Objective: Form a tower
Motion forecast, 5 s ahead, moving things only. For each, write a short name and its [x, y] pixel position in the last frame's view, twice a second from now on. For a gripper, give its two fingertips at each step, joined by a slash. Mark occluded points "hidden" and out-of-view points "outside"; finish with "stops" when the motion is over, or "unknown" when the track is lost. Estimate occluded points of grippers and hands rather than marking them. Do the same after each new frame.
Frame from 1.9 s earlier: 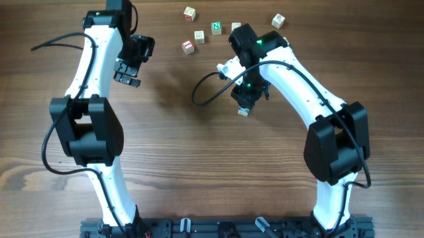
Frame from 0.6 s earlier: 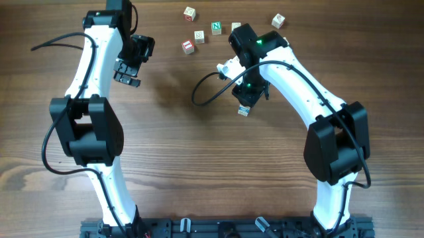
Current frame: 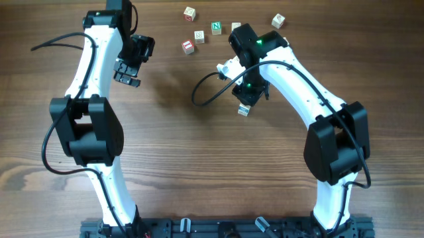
robot's right gripper: [245, 103]/[250, 95] [245, 102]/[250, 95] [250, 98]/[260, 99] [244, 102]/[251, 108] [242, 90]/[250, 95] [244, 92]/[252, 96] [243, 96]/[250, 100] [242, 94]/[250, 98] [244, 94]/[253, 98] [244, 94]/[252, 98] [241, 96]/[252, 102]

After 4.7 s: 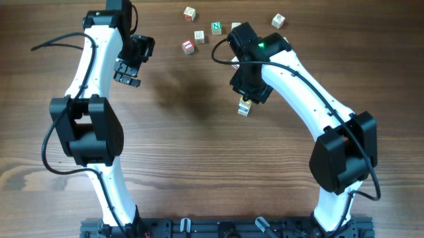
robot's right gripper: [244, 93]/[252, 98] [238, 95]/[254, 104] [240, 99]/[250, 104] [241, 99]/[249, 104] [242, 101]/[250, 105] [240, 101]/[248, 105] [241, 101]/[249, 104] [241, 101]/[249, 105] [240, 101]/[251, 106] [230, 98]/[260, 109] [239, 98]/[271, 86]

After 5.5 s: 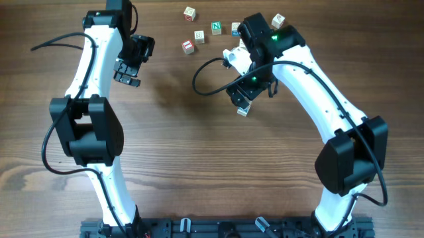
robot's right gripper: [235, 103]/[257, 82] [234, 105]/[253, 88] [238, 105]/[253, 91] [238, 105]/[254, 92] [237, 106]/[254, 92] [239, 107]/[253, 96] [240, 106]/[252, 96] [237, 109]/[254, 95] [236, 110]/[256, 94] [235, 102]/[263, 90] [232, 90]/[264, 95]

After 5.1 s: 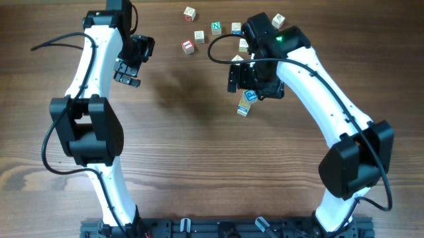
blue-topped letter block: [249, 97] [248, 98] [247, 98] [246, 98] [252, 95] [280, 103] [281, 105] [281, 105] [282, 105] [282, 105] hidden
robot's right gripper: [232, 90]/[263, 95] [235, 95]/[255, 98] [237, 95]/[256, 99] [241, 99]/[250, 102] [252, 89]/[261, 92] [278, 103]/[284, 107] [273, 102]/[287, 111] [275, 103]/[286, 111] [274, 90]/[304, 95] [273, 106]/[296, 90] [275, 114]/[289, 102]

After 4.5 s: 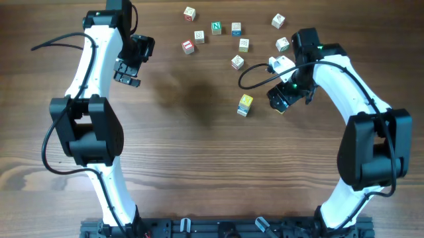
robot's right gripper: [273, 106]/[296, 90] [275, 114]/[289, 102] [277, 111]/[288, 103] [279, 109]/[286, 103] [280, 109]/[290, 103] [275, 108]/[296, 103] [271, 98]/[296, 114] [281, 93]/[288, 113] [283, 100]/[286, 107] [279, 95]/[286, 99] [246, 91]/[253, 86]

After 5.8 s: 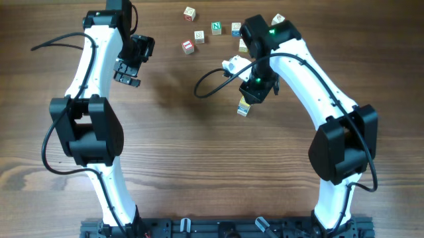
robot's right gripper: [249, 101]/[253, 95] [248, 99]/[252, 93] [246, 100]/[250, 93] [247, 102]/[250, 95] [247, 101]/[250, 95] [246, 102]/[250, 94] [246, 102]/[250, 94] [245, 104]/[252, 91] [241, 106]/[251, 88] stops

